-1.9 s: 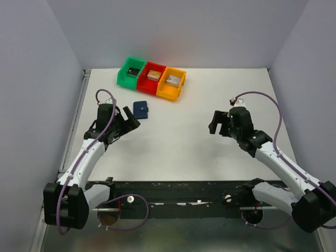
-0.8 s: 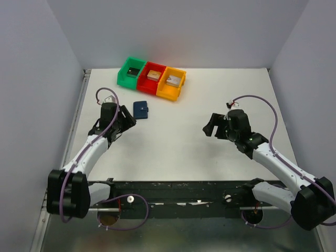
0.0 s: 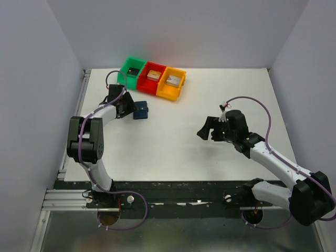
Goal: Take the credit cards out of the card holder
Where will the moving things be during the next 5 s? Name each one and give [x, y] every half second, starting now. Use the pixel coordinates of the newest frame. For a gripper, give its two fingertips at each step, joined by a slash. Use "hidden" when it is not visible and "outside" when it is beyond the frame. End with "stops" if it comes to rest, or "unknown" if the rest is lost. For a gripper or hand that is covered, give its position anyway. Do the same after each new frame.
dark blue card holder: [140, 110] [140, 110] [140, 110] [145, 110] [150, 111] [150, 110] [149, 110] [149, 110] [162, 113] [172, 114] [173, 114]
robot's left gripper: [129, 113]/[137, 108] [130, 115]/[137, 110] [132, 113]/[136, 111] [136, 112]/[137, 112] [149, 119]/[150, 119] [141, 113]/[151, 109] [136, 102]/[147, 97] [137, 108]/[148, 104] [150, 112]/[159, 110] [168, 125]/[176, 127] [159, 113]/[169, 112]

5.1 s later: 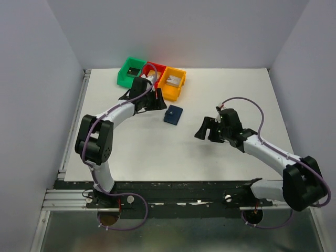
dark blue card holder: [173, 114] [174, 115] [175, 116] [178, 123] [182, 142] [183, 146] [183, 146] [182, 146] [181, 145] [178, 146] [175, 143]
robot's left gripper: [158, 108]/[167, 107] [159, 110]/[168, 108] [163, 112]/[171, 111] [171, 119]/[175, 118] [175, 141]/[179, 141] [168, 132]/[175, 131] [173, 122]/[174, 122] [178, 127]/[178, 127] [176, 135]/[176, 135] [168, 149]/[168, 149] [163, 139]/[163, 139]
robot's right gripper: [195, 135]/[208, 137] [183, 121]/[193, 125] [178, 115]/[186, 119] [180, 121]/[186, 123] [189, 140]/[195, 142] [195, 142]/[200, 142] [195, 160]/[196, 160] [189, 157]/[189, 157] [191, 153]/[191, 153] [187, 142]/[187, 142] [190, 130]/[192, 130]

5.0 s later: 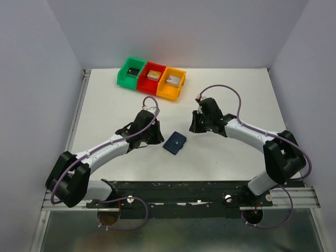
dark blue card holder: [175, 143] [175, 143] [174, 144] [174, 144] [174, 144] [174, 144] [173, 144] [183, 140] [183, 130] [180, 135] [179, 137]
robot's left gripper: [164, 140]/[164, 140] [162, 132]/[162, 132] [166, 146]/[166, 146] [163, 142]/[163, 142] [164, 144]/[164, 144] [165, 144]/[165, 144] [165, 144]/[165, 144] [157, 132]/[159, 131] [158, 124]/[168, 122] [166, 119]/[168, 122] [170, 123]/[169, 124]
robot's right gripper: [190, 130]/[192, 130] [188, 151]/[191, 151] [183, 145]/[187, 145] [181, 144]/[189, 144] [177, 147]/[183, 148] [179, 148]/[181, 149] [180, 149]/[180, 149] [187, 144]/[187, 144] [189, 135]/[189, 135] [188, 141]/[188, 141] [187, 142]/[187, 142]

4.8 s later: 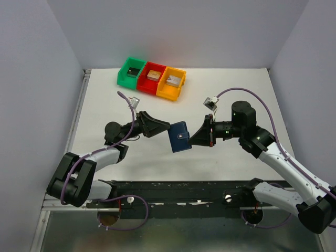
dark blue card holder: [180, 137] [179, 136] [179, 136] [178, 136] [177, 137] [178, 130] [179, 126] [177, 128] [176, 131] stops
robot's left gripper: [169, 123]/[169, 124] [174, 126]/[173, 128] [175, 127]/[174, 129] [174, 127]/[174, 129] [174, 127]/[174, 128] [174, 126]/[173, 126] [177, 116]/[179, 117] [176, 121]/[176, 121] [171, 123]/[171, 123] stops
robot's right gripper: [188, 142]/[188, 142] [186, 141]/[186, 141] [186, 141]/[186, 141] [186, 141]/[186, 141] [186, 142]/[186, 142] [187, 142]/[191, 135] [196, 127]/[208, 119] [187, 125]/[199, 118] [177, 129]/[190, 121] [175, 130]/[187, 123] [174, 128]/[184, 123]

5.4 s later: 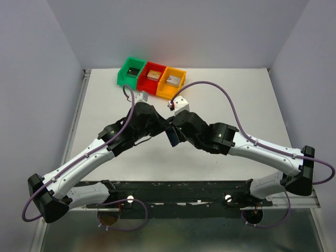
dark blue card holder: [174, 131] [174, 131] [173, 132] [169, 129] [167, 125] [171, 125] [173, 128] [173, 130] [173, 133] stops
robot's left gripper: [170, 124]/[170, 124] [170, 124]/[170, 124] [169, 124]/[169, 124] [167, 124]/[167, 124] [161, 118]/[161, 118] [169, 116]/[169, 116] [171, 121]/[171, 121] [171, 124]/[171, 124] stops
robot's right gripper: [176, 128]/[180, 125] [177, 127]/[177, 127] [178, 127]/[178, 127] [185, 126]/[185, 126] [194, 123]/[208, 116] [174, 141]/[180, 132] [180, 132]/[185, 127] [181, 133]/[186, 127] [184, 132]/[188, 125] [184, 129]/[187, 124] [181, 130]/[183, 126]

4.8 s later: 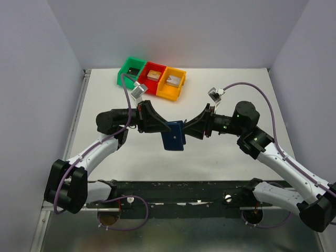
dark blue card holder: [173, 135] [174, 135] [174, 134] [180, 135] [185, 136] [185, 138] [180, 140] [178, 140] stops
robot's left gripper: [171, 126]/[171, 126] [172, 126]/[172, 126] [173, 126]/[173, 126] [168, 110]/[173, 120] [165, 120]/[171, 123] [176, 128]/[180, 135] [173, 131]/[177, 137] [170, 133]/[174, 140] [170, 136]/[172, 140] [170, 138]/[171, 140] [171, 139]/[171, 139]
robot's right gripper: [182, 130]/[184, 125] [180, 131]/[182, 128] [179, 131]/[179, 130] [186, 129]/[186, 129] [194, 129]/[194, 129] [192, 134]/[192, 134] [188, 135]/[188, 135] stops

